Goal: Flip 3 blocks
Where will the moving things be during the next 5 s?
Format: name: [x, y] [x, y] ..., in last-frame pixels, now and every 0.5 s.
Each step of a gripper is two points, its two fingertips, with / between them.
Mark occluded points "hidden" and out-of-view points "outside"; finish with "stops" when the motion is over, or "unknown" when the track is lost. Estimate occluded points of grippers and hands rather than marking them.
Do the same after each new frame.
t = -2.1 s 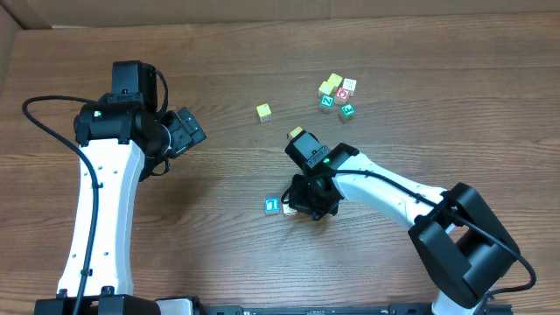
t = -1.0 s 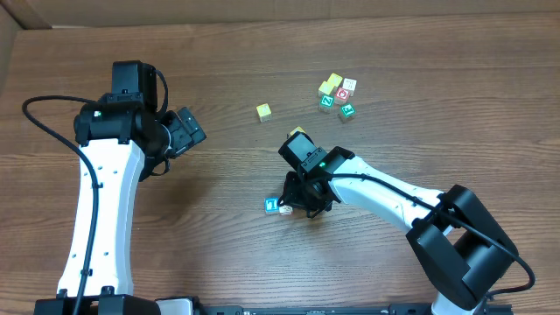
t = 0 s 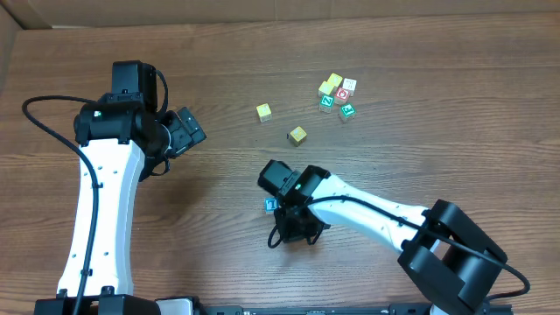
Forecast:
robot's right gripper: [297, 234]/[297, 234] [288, 224]/[288, 224] [286, 221]/[286, 221] [286, 222]/[286, 222] [287, 222]/[287, 222] [287, 218]/[287, 218] [286, 217]/[286, 217] [279, 195]/[290, 193] [280, 145]/[311, 150] [282, 118]/[310, 135] [289, 128]/[310, 143]

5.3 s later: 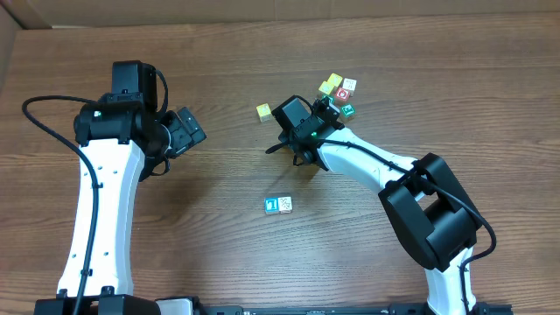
yellow block: hidden hidden hidden hidden hidden [324, 172] hidden hidden hidden [326, 173] [315, 191]
robot's right gripper: [293, 132]/[309, 143] [306, 139]/[319, 146] [305, 151]/[327, 154] [310, 140]/[328, 143] [317, 141]/[328, 142] [317, 168]/[330, 168] [314, 179]/[332, 180] [307, 167]/[347, 168] [318, 167]/[337, 167] [323, 171]/[333, 171] [312, 187]/[323, 187]

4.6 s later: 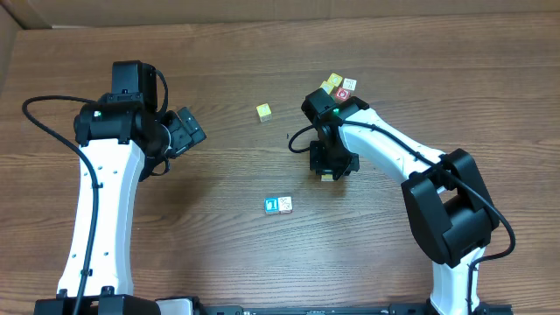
yellow block: [327, 174] [312, 195] [306, 203] [306, 203] [305, 202] [305, 202] [305, 203] [303, 204] stops
robot's right gripper: [324, 173]/[333, 173] [308, 193]/[319, 192] [299, 200]/[314, 199] [296, 202]/[314, 200] [305, 190]/[322, 191] [326, 197]/[326, 197] [320, 200]/[320, 200] [314, 204]/[314, 204] [310, 201]/[311, 201] [312, 203]/[312, 203] [315, 205]/[315, 205]

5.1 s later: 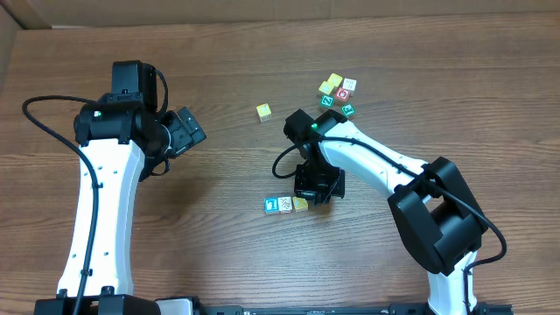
blue letter block: [271, 206] [271, 206] [270, 206] [270, 206] [270, 206] [269, 206] [260, 209] stops
white picture block: [285, 205] [285, 205] [284, 205] [284, 205] [284, 205] [283, 205] [273, 207] stops
yellow block: [300, 204] [300, 204] [297, 205] [297, 205] [297, 205] [296, 204] [286, 204] stops
robot's left gripper: [156, 163]/[195, 136] [156, 163]/[195, 136] [156, 163]/[195, 136] [156, 163]/[195, 136] [156, 163]/[195, 136] [156, 163]/[195, 136] [156, 163]/[195, 136] [156, 163]/[195, 136] [156, 163]/[195, 136] [156, 163]/[195, 136] [159, 179]/[199, 152]
robot's right gripper: [314, 205]/[315, 205] [313, 204]/[313, 204] [308, 207]/[308, 207] [310, 198]/[311, 198] [309, 197]/[311, 197] [306, 197]/[308, 197] [295, 198]/[320, 198] [291, 197]/[322, 197] [294, 196]/[325, 195] [295, 196]/[328, 194] [299, 194]/[331, 191]

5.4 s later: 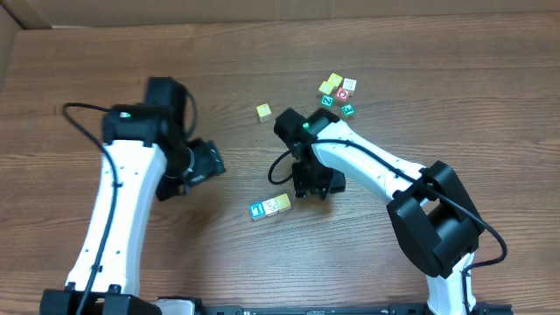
robot's left gripper: [183, 190]/[219, 173] [219, 201]/[242, 195] [232, 209]/[232, 209] [227, 225]/[228, 225] [238, 223]/[238, 223] [239, 222]/[239, 221] [244, 216]/[244, 216] [245, 215]/[245, 215] [248, 213]/[248, 213] [247, 211]/[247, 211] [249, 208]/[249, 208]
robot's right gripper: [307, 195]/[330, 192] [301, 188]/[327, 184] [319, 188]/[319, 188] [311, 184]/[311, 184] [308, 190]/[308, 190] [297, 201]/[297, 201] [297, 202]/[297, 202] [297, 202]/[297, 202] [294, 203]/[294, 203] [293, 207]/[293, 207] [296, 214]/[296, 214]

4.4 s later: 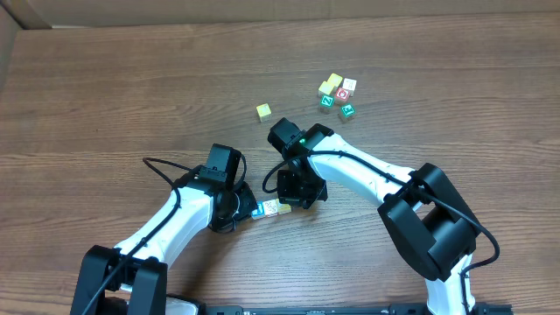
white picture block: [270, 208] [272, 208] [270, 209] [269, 211] [268, 214] [265, 216] stops
yellow block: [283, 207] [285, 208] [283, 212] [281, 216] [277, 222] [272, 226] [270, 227] stops
robot's left gripper: [247, 213]/[247, 213] [248, 208]/[248, 208] [247, 206]/[247, 206] [245, 201]/[245, 200] [244, 198]/[244, 198] [245, 196]/[245, 196] [245, 195]/[246, 195] [245, 196]/[245, 196] [248, 190]/[248, 190] [256, 191]/[256, 191] [257, 191]/[257, 191]
robot's right gripper: [293, 206]/[293, 206] [296, 213]/[296, 213] [294, 218]/[294, 218] [291, 223]/[291, 223] [287, 230]/[287, 230] [284, 233]/[284, 233] [285, 234]/[285, 234] [283, 234]/[283, 234] stops

